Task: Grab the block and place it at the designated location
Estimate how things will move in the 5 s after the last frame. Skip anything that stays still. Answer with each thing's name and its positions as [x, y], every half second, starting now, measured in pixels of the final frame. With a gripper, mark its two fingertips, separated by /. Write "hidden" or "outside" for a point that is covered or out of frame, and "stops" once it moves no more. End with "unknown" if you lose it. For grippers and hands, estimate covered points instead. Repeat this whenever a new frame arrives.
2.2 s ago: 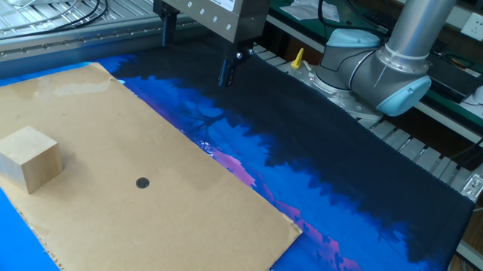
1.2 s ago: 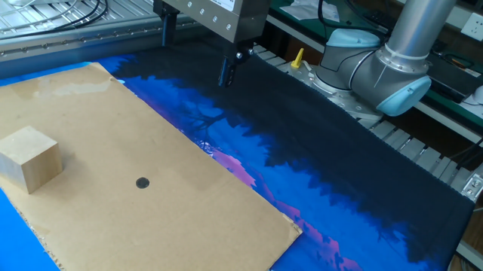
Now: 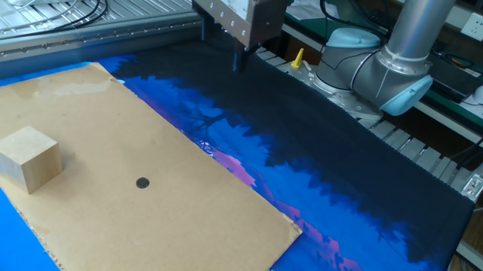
gripper: [227, 54]/[224, 51] [198, 69]/[195, 66] [182, 65]/[178, 63] [168, 66]/[158, 58] [162, 72]/[140, 55] [174, 76]/[140, 56] [173, 81]/[133, 58] [167, 84]/[129, 62] [173, 85]/[135, 64] [205, 95]/[141, 66] [202, 94]/[151, 73]

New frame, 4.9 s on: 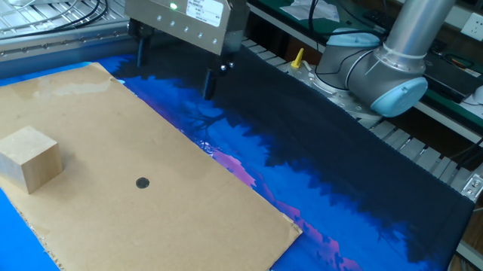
gripper: [202, 95]/[147, 71] [208, 94]/[154, 74] [193, 96]/[132, 77] [159, 99]/[101, 76] [145, 113]/[87, 86] [151, 129]/[93, 100] [159, 139]/[107, 109] [133, 138]/[112, 121] [151, 144]/[103, 112] [136, 136]/[85, 103] [104, 131]/[51, 100]

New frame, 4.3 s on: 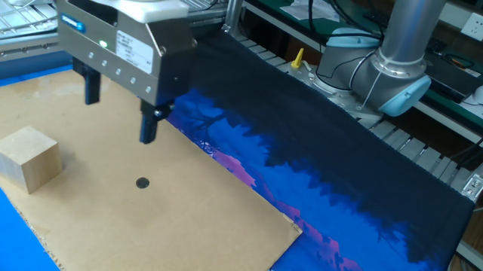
gripper: [148, 139]/[98, 106] [121, 134]/[70, 102] [94, 132]/[42, 101] [97, 136]/[45, 108] [105, 134]/[62, 105] [104, 129]/[64, 99] [104, 128]/[57, 98] [89, 124]/[38, 93] [71, 128]/[19, 97] [55, 136]/[16, 113] [57, 149]/[19, 127]

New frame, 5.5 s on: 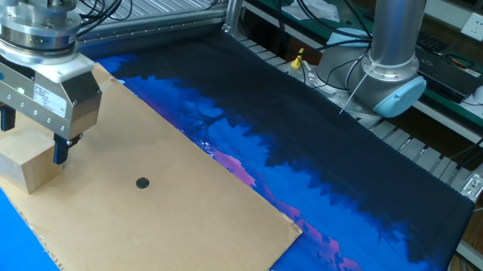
wooden block: [28, 159] [29, 160] [30, 161] [31, 162] [37, 167] [43, 173] [50, 181] [62, 190] [69, 194] [75, 197] [75, 197]
gripper: [53, 157]/[16, 135] [48, 160]/[11, 138] [48, 163]/[11, 141] [58, 174]/[23, 152] [72, 176]/[37, 153] [77, 184]/[42, 160] [74, 190]/[39, 165] [74, 190]/[69, 186] [85, 195]/[82, 192] [104, 198]/[73, 180] [119, 202]/[59, 167]

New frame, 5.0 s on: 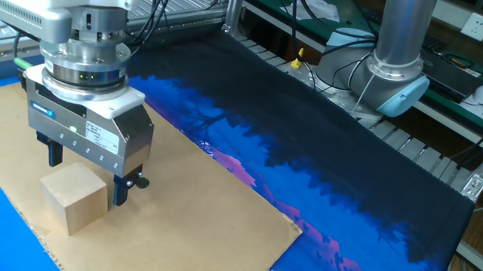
gripper: [119, 202]/[59, 167] [108, 200]/[56, 169] [101, 192]/[48, 163] [73, 176]/[61, 169] [75, 174]/[70, 172] [76, 173]/[72, 171] [79, 168]/[74, 167] [75, 161]/[70, 159] [84, 140]/[80, 138] [115, 158]/[56, 122] [114, 159]/[68, 130]

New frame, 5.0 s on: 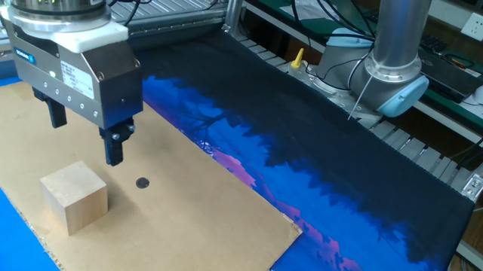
gripper: [114, 159]/[68, 130] [90, 144]/[80, 137] [104, 157]/[59, 124] [103, 158]/[58, 127] [104, 156]/[65, 127] [86, 143]/[75, 135] [85, 141]/[72, 135] [83, 139]/[78, 138] [84, 126]/[78, 125] [68, 112]/[62, 111] [112, 113]/[107, 112]

